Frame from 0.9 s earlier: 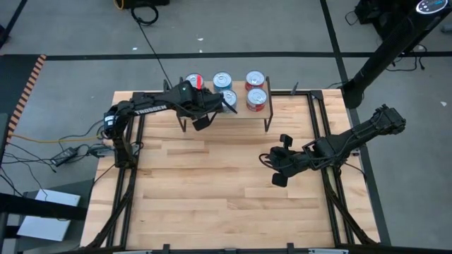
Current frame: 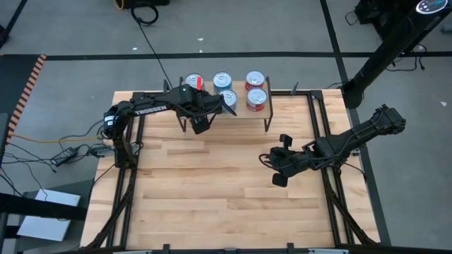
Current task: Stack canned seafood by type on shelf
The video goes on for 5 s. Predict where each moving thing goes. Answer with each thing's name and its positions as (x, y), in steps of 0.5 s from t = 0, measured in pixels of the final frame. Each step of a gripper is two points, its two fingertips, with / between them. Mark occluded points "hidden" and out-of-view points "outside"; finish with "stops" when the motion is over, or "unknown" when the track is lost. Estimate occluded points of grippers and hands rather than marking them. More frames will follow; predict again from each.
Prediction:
robot's left gripper: (191, 103)/(196, 114) (191, 100)/(198, 112) (210, 115)/(213, 120) (212, 117)/(212, 117) (213, 113)/(213, 113) (217, 109)/(217, 109) (228, 110)/(228, 110) (211, 115)/(211, 115) (191, 121)/(191, 121) (188, 124)/(188, 124) (186, 133)/(186, 133)
robot's right gripper: (265, 162)/(266, 158) (265, 162)/(266, 158) (265, 161)/(266, 158) (267, 161)/(267, 158) (267, 160)/(267, 158) (267, 159)/(267, 158) (265, 157)/(265, 156) (257, 149)/(257, 149) (261, 136)/(262, 136) (262, 131)/(263, 131) (258, 140)/(258, 140)

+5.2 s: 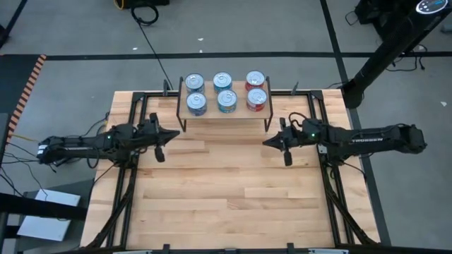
robot's left gripper: (181, 133)/(181, 133) (174, 132)/(174, 132) (171, 131)/(171, 131) (176, 135)/(176, 135) (179, 142)/(179, 142) (178, 136)/(178, 136) stops
robot's right gripper: (262, 143)/(262, 143) (270, 137)/(270, 137) (275, 137)/(275, 137) (279, 136)/(279, 136) (280, 134)/(280, 134) (281, 130)/(281, 129) stops

